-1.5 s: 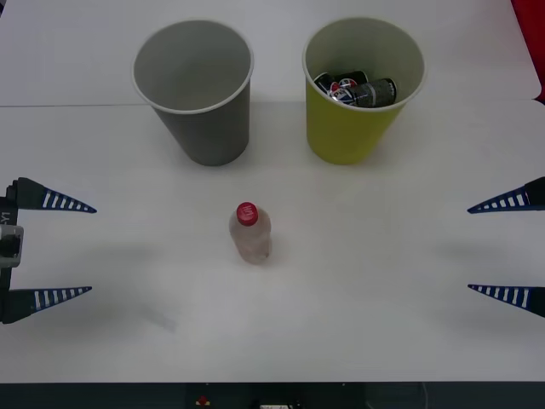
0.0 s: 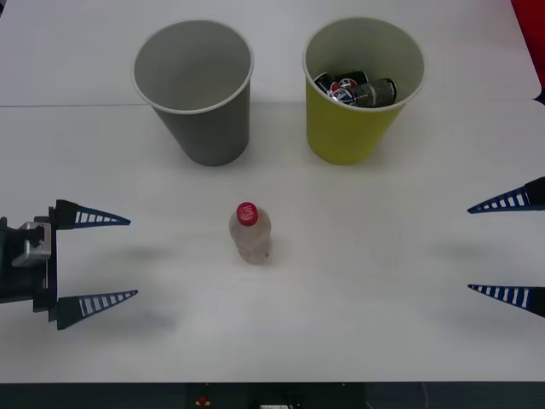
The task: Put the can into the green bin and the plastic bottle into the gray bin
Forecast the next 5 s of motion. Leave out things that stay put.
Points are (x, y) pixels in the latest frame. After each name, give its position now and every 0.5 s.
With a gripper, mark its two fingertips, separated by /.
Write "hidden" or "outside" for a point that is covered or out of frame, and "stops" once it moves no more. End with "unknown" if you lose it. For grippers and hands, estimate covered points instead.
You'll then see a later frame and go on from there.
plastic bottle with red cap: (250, 233) (250, 233) (250, 233) (250, 233) (250, 233) (250, 233) (253, 227) (247, 223) (225, 213) (205, 191) (179, 157)
robot's left gripper: (133, 291)/(127, 227) (157, 278)/(147, 219) (188, 268)/(176, 214) (232, 260)/(217, 209) (266, 251)/(248, 203) (274, 249)/(258, 208) (270, 234)/(266, 223) (264, 235)/(260, 223) (242, 225)/(238, 214) (221, 211)/(216, 200) (196, 179)/(188, 169)

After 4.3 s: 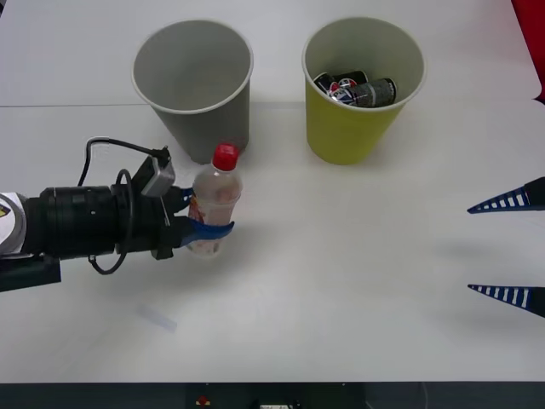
plastic bottle with red cap: (214, 203) (188, 168) (155, 129) (129, 80) (147, 41) (167, 22) (182, 39) (200, 106) (198, 107) stops
robot's left gripper: (230, 215)/(225, 204) (202, 191)/(196, 180) (169, 149)/(160, 138) (137, 102)/(128, 91) (160, 47)/(151, 37) (191, 20)/(182, 12) (193, 27)/(174, 10) (192, 48)/(162, 8) (154, 92)/(141, 42) (119, 139)/(111, 79) (98, 197)/(94, 131)

